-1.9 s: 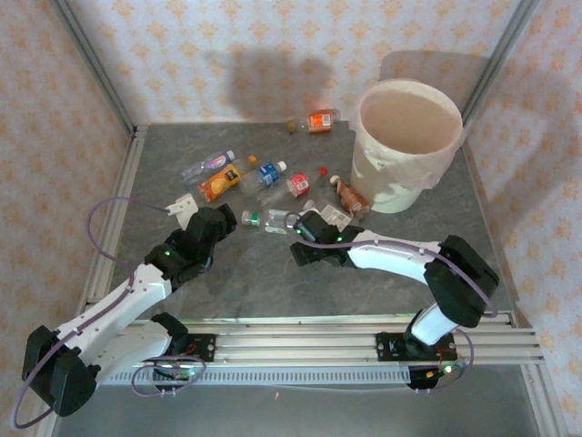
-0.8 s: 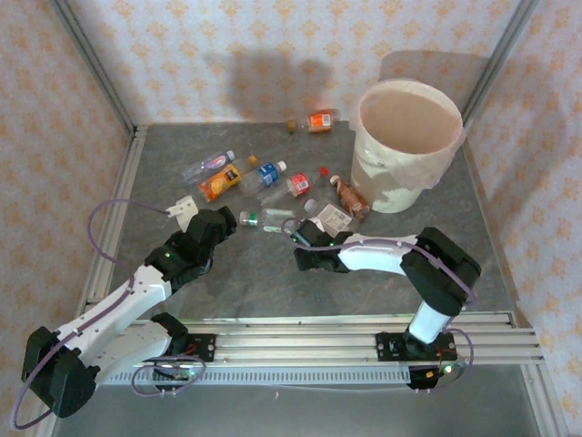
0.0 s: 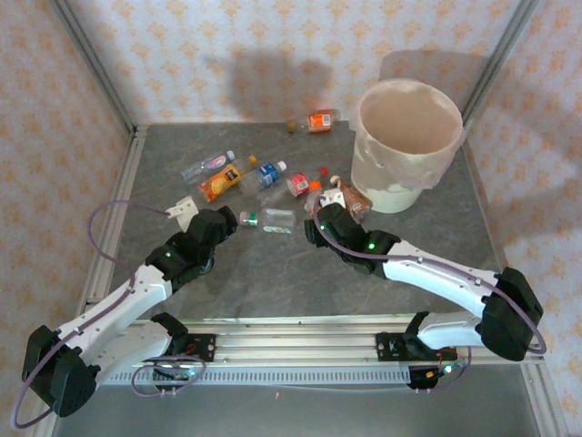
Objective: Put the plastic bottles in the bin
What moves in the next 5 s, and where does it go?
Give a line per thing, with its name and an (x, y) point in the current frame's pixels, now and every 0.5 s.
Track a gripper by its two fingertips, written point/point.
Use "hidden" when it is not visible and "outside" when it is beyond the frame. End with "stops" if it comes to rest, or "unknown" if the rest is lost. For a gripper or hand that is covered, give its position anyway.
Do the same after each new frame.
clear bottle with bright orange cap: (316, 209) (352, 112) (378, 108) (404, 104) (413, 120) (411, 148) stops
clear bottle with lilac label: (207, 167) (207, 167) (207, 167) (207, 167) (207, 167) (207, 167) (207, 167) (204, 167) (200, 167) (196, 165) (201, 148)
robot's left gripper: (193, 229)/(223, 212) (195, 227)/(224, 210) (186, 228)/(213, 209) (181, 236)/(208, 216) (180, 237)/(207, 217) (186, 229)/(213, 208) (179, 175)/(213, 166) (172, 164)/(202, 169) (181, 167)/(205, 179) (191, 176)/(204, 183) (185, 156)/(197, 159)
robot's right gripper: (312, 220)/(330, 216) (342, 125)/(363, 122) (399, 96)/(419, 90) (407, 111)/(423, 98) (412, 115)/(427, 93) (406, 110)/(438, 86) (415, 111)/(453, 111) (404, 146)/(437, 148) (407, 152)/(440, 156) (406, 156)/(440, 161) (398, 159)/(429, 160)

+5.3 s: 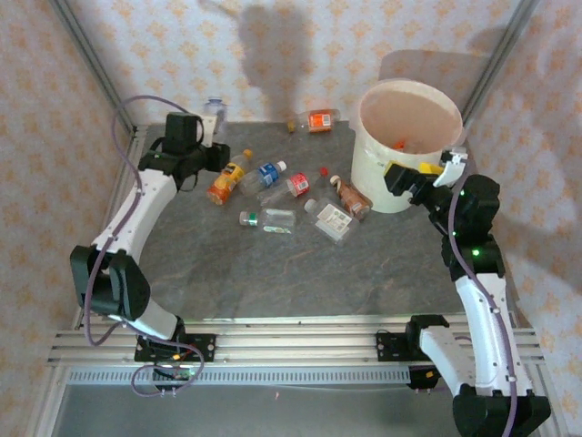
clear bottle with lilac label: (214, 127) (286, 157) (319, 164) (333, 170) (332, 170) (344, 165) (406, 106) (397, 119) hidden hidden hidden
robot's left gripper: (212, 151)/(225, 152) (289, 183)/(298, 184) (321, 193)/(327, 197) (335, 201)/(340, 206) (334, 201)/(341, 208) (325, 194)/(342, 207) (278, 189)/(309, 193) (267, 193)/(299, 195) (268, 195)/(300, 197) (264, 196)/(296, 196) (252, 198)/(285, 194)
robot's right gripper: (391, 163)/(420, 165) (353, 169)/(377, 168) (321, 165)/(338, 163) (316, 164)/(328, 165) (319, 165)/(328, 166) (333, 155)/(345, 157) (401, 84)/(417, 88) (389, 105)/(404, 105) (365, 119)/(390, 120) (368, 112)/(399, 116) (369, 129)/(403, 130)

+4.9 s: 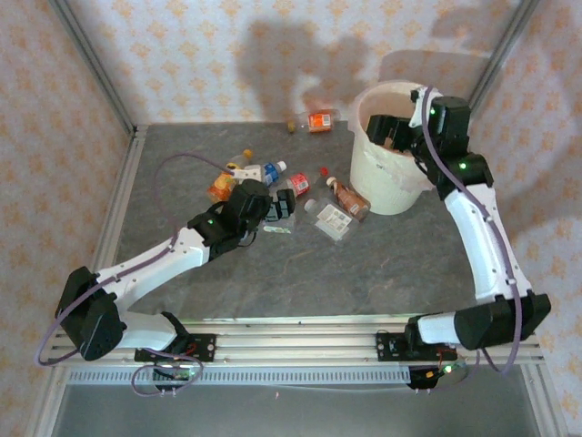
square clear bottle with white label: (331, 219) (331, 219) (331, 219) (330, 222) (327, 235) (322, 250) (323, 250) (324, 250) (318, 227) (313, 204) (316, 167)
robot's left gripper: (254, 197)/(287, 193) (243, 198)/(276, 191) (230, 203)/(263, 192) (225, 206)/(257, 194) (221, 211)/(253, 199) (222, 213)/(254, 201) (218, 214)/(250, 201) (217, 214)/(248, 201) (219, 217)/(251, 204) (217, 215)/(249, 202) (210, 210)/(240, 194)
robot's right gripper: (374, 121)/(408, 124) (341, 161)/(373, 151) (304, 229)/(331, 214) (310, 229)/(337, 216) (309, 248)/(338, 238) (305, 246)/(335, 237) (318, 259)/(346, 243) (324, 268)/(350, 251) (323, 269)/(347, 254) (324, 255)/(346, 244) (307, 189)/(332, 179)

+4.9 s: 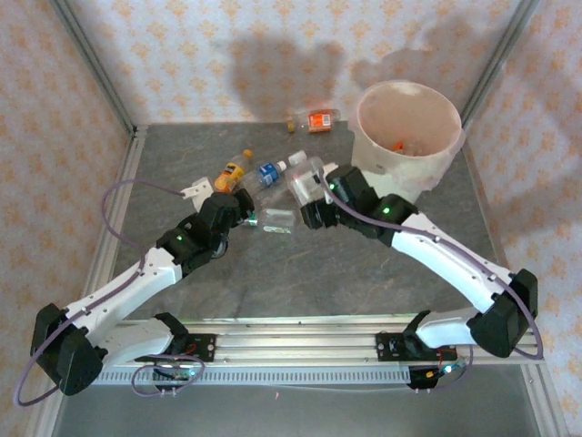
square clear bottle with white label: (308, 185) (348, 96) (383, 106) (408, 126) (406, 143) hidden hidden hidden (406, 144) stops
brown bottle with cream cap: hidden (349, 199) (349, 199) (349, 199) (349, 199) (349, 199) hidden hidden hidden (331, 204) (330, 204)
robot's left gripper: (210, 210)/(240, 194) (207, 212)/(236, 194) (194, 218)/(222, 200) (188, 224)/(215, 203) (190, 225)/(219, 206) (207, 225)/(235, 206) (211, 226)/(238, 206) (208, 223)/(235, 203) (206, 226)/(233, 206) stops
robot's right gripper: (308, 210)/(332, 199) (338, 127)/(366, 122) (392, 127)/(418, 129) (390, 133)/(424, 137) (391, 123)/(425, 128) (345, 138)/(380, 132) (315, 196)/(346, 182) (327, 215)/(354, 201) (328, 214)/(354, 203) (316, 216)/(341, 205) (319, 207)/(342, 195)

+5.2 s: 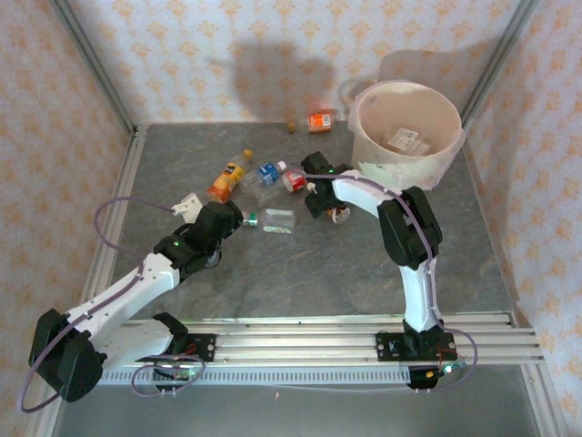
brown bottle with cream cap: (330, 204) (337, 213) (340, 188) (345, 144) hidden hidden hidden (434, 140) stops
robot's left gripper: (202, 229)/(229, 209) (204, 226)/(233, 208) (233, 208)/(262, 198) (237, 202)/(265, 193) (231, 204)/(261, 193) (225, 208)/(254, 196) (224, 209)/(253, 197) (223, 211)/(252, 198) (224, 212)/(253, 200) (225, 214)/(254, 202) (227, 206)/(257, 194)
robot's right gripper: (318, 208)/(338, 197) (328, 215)/(343, 208) (330, 193)/(347, 187) (331, 153)/(349, 147) (392, 100)/(412, 99) (420, 119)/(440, 117) (427, 124)/(456, 120) (434, 116)/(468, 115) (445, 123)/(480, 124) (438, 132)/(470, 132) (447, 119)/(487, 127)

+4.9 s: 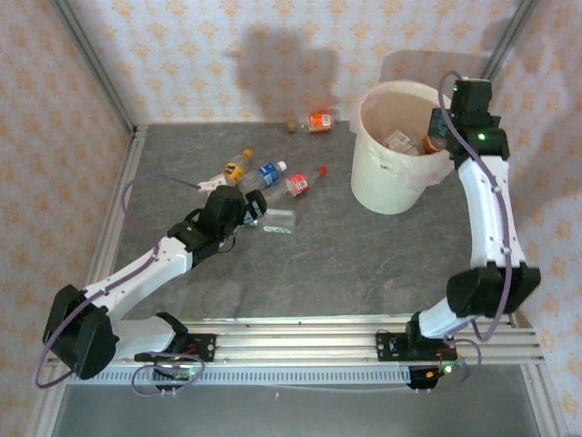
orange juice bottle with yellow cap: (228, 178) (228, 178) (228, 178) (228, 178) (228, 178) (229, 173) (237, 155) (287, 148) (316, 148) (329, 152) (343, 156)
robot's left gripper: (227, 209)/(257, 197) (219, 199)/(251, 189) (197, 177)/(231, 176) (202, 184)/(230, 193) (210, 187)/(231, 198) (213, 192)/(227, 199) (215, 175)/(232, 179) (283, 180)/(297, 185) (319, 186)/(328, 194) (334, 187)/(342, 196) (333, 188)/(343, 199)
robot's right gripper: (445, 121)/(482, 125) (421, 140)/(459, 150) (413, 158)/(448, 167) (417, 159)/(453, 169) (419, 161)/(456, 170) (413, 161)/(450, 167) (406, 158)/(437, 167) (385, 151)/(406, 158) (354, 142)/(366, 147) (328, 153)/(338, 148) (330, 151)/(338, 149)

